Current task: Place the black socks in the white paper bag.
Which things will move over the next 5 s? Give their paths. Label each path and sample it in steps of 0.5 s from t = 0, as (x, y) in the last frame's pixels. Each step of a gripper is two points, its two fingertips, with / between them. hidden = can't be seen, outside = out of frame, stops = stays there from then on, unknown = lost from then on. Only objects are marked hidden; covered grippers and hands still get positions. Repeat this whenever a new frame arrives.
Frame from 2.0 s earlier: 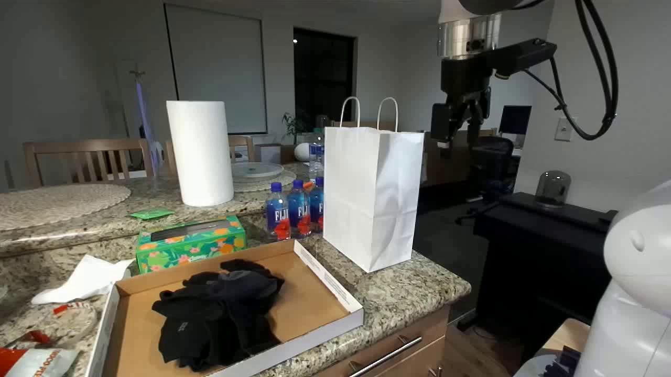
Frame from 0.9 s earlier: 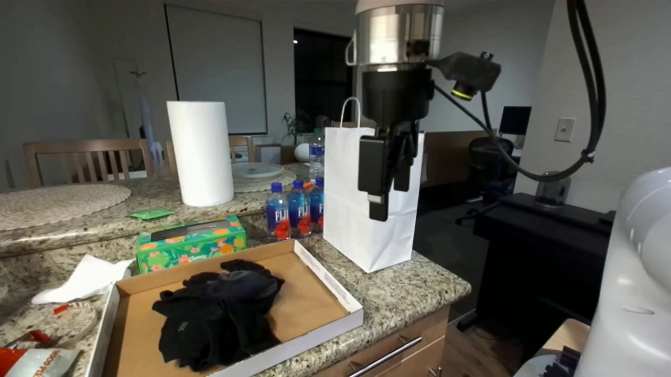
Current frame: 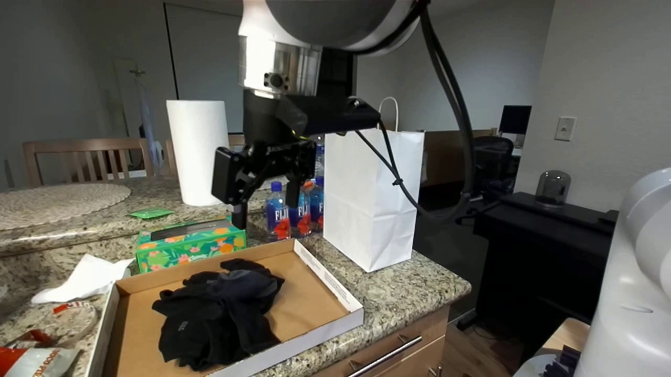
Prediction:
black sock bundle: (214, 324) (214, 324) (214, 324) (217, 331) (218, 340) (212, 345) (189, 323) (195, 207) (217, 125) (250, 65) (289, 17)
small black sock: (189, 335) (189, 335) (189, 335) (190, 339) hidden hidden (192, 331) (166, 332) stops
gripper: (290, 207)/(242, 226) (274, 217)/(227, 238) (246, 260)/(201, 285) (229, 318)/(178, 350) (221, 344)/(185, 364) (204, 350)/(190, 356) (193, 308)/(181, 313) (211, 184)/(200, 188) (238, 99)/(230, 100) (257, 35)/(250, 35) outside

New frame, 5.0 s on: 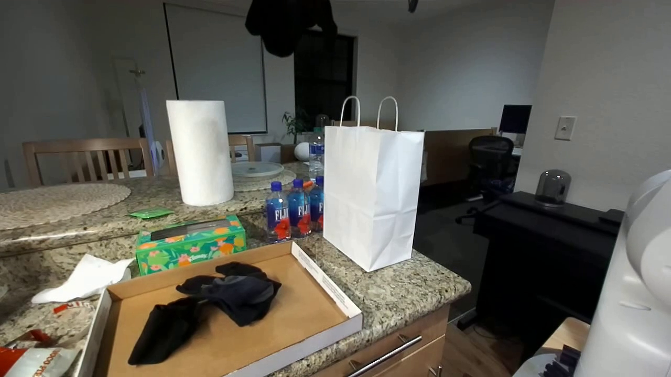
black sock bundle: (289, 17) (331, 37) (342, 65) (352, 85) (355, 101) (361, 115) hidden hidden hidden hidden hidden
gripper: outside (350, 30)/(344, 28) (355, 58)/(349, 56) (366, 80)/(361, 78) (368, 94)/(363, 92) (372, 98)/(359, 94) (379, 96)/(352, 87) (364, 60)/(329, 47) (300, 25)/(255, 8) (237, 102)/(187, 102) (226, 198)/(175, 212)

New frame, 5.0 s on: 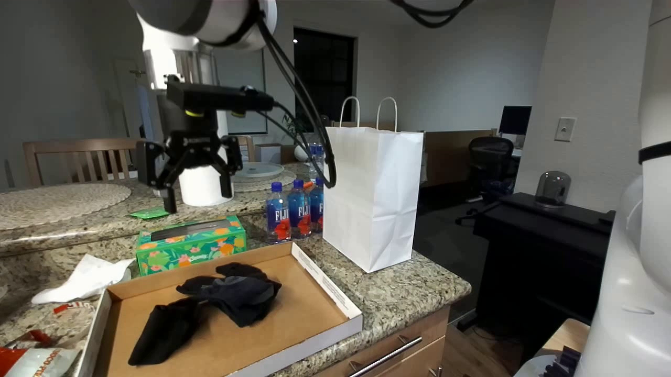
navy-black sock: (241, 292) (241, 292) (241, 293) (241, 293) (243, 296) (237, 296) (218, 268) (197, 197) (201, 112) (256, 42) (298, 62)
gripper: (226, 198)/(175, 212) (241, 237)/(196, 254) (259, 254)/(219, 272) (262, 270)/(225, 288) (257, 288)/(231, 302) (241, 293)/(232, 297) (205, 275)/(200, 277) (187, 189)/(181, 191) (193, 95)/(187, 96) (246, 26)/(242, 26) (324, 26)/(321, 26)

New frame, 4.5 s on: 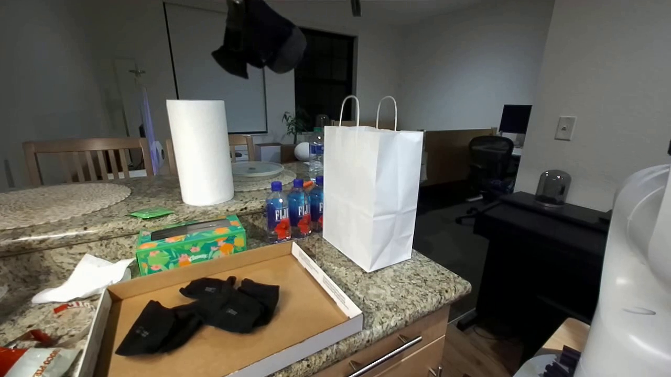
navy-black sock: (260, 38) (301, 64) (341, 91) (380, 115) hidden hidden hidden hidden hidden hidden hidden
gripper: (251, 24)/(247, 24) (329, 28)/(326, 28) (371, 70)/(368, 70) (372, 106)/(370, 105) (376, 110)/(363, 108) (371, 62)/(340, 55) (284, 45)/(236, 37) (227, 157)/(175, 169) (245, 253)/(201, 270) (255, 293)/(213, 311) (251, 300)/(227, 310)

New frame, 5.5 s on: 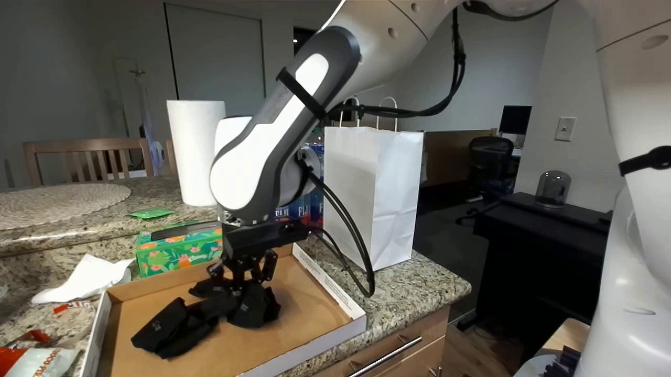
black sock with logo: (239, 303) (261, 257) (276, 149) (316, 80) (366, 25) (392, 65) (385, 97) hidden hidden hidden hidden
small black sock: (173, 329) (195, 325) stops
gripper: (248, 302)/(242, 304) (261, 256)/(256, 258) (275, 143)/(271, 145) (309, 39)/(305, 39) (367, 20)/(363, 20) (396, 60)/(392, 61) (380, 98)/(376, 99) (374, 85)/(357, 87) (329, 10)/(291, 7) (214, 70)/(158, 69) (192, 216)/(133, 233)

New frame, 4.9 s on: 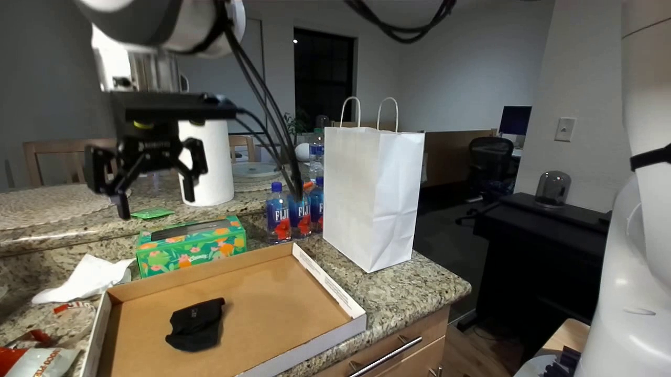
small black sock: (196, 325) (196, 325) (196, 325) (206, 325) (216, 310) (232, 256) (270, 138) (318, 62) (362, 58) (374, 89) hidden
gripper: (188, 197)/(128, 212) (216, 293)/(160, 310) (225, 312)/(172, 321) (220, 329)/(185, 337) (222, 320)/(214, 323) (234, 256)/(228, 258) (272, 141)/(267, 143) (323, 47)/(318, 47) (365, 59)/(361, 59) (373, 91)/(369, 91) (388, 111)/(378, 111)

